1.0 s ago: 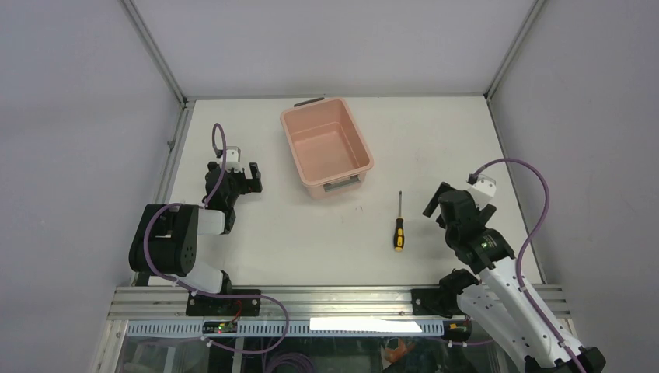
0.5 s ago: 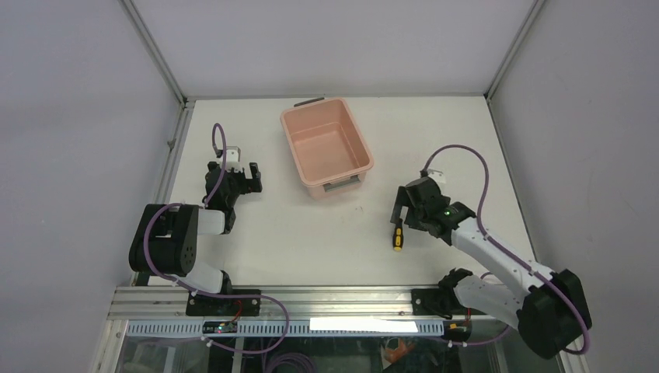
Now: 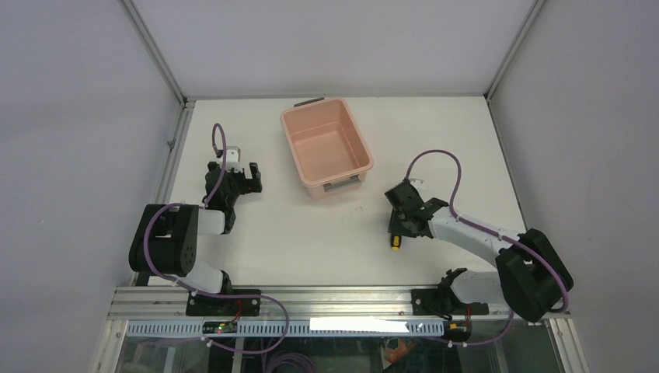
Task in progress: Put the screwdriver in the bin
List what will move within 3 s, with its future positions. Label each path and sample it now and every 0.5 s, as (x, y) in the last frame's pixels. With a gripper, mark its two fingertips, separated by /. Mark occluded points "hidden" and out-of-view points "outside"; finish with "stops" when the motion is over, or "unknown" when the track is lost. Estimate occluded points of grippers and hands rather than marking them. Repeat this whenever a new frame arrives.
black and yellow screwdriver: (396, 222) (405, 203) (400, 132) (328, 129) (329, 159) stops
right gripper: (391, 230)/(402, 232) (400, 213)/(410, 216) (395, 149)/(406, 151) (327, 143)/(338, 140) (321, 167)/(336, 163) (327, 152)/(361, 146) (410, 142)/(444, 147)

